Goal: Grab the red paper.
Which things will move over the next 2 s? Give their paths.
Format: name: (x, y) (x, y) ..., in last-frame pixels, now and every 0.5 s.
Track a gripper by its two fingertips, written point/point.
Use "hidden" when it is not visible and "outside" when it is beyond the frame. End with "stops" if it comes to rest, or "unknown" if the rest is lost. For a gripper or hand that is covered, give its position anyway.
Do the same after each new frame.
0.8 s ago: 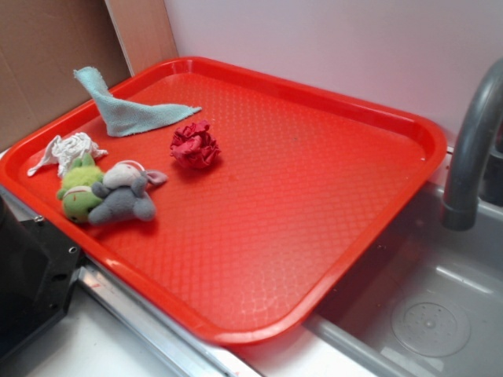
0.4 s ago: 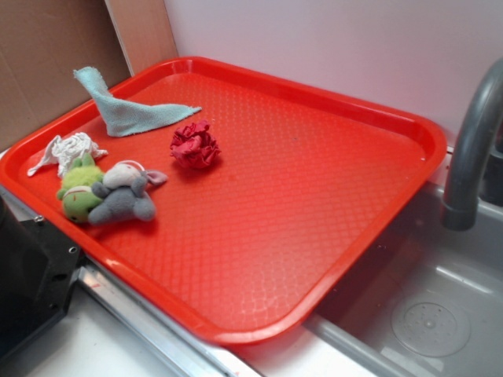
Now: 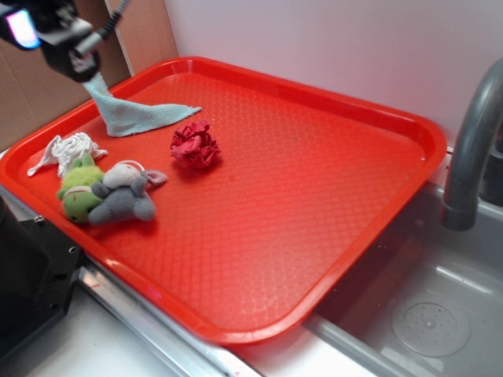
crumpled red paper: (195, 146) (195, 146) (195, 146) (186, 144) (146, 109)
robot's right gripper: (43, 32)/(89, 52) (142, 82)/(180, 104) (184, 121)/(213, 148) (201, 131)/(225, 155) (157, 98)/(178, 109)

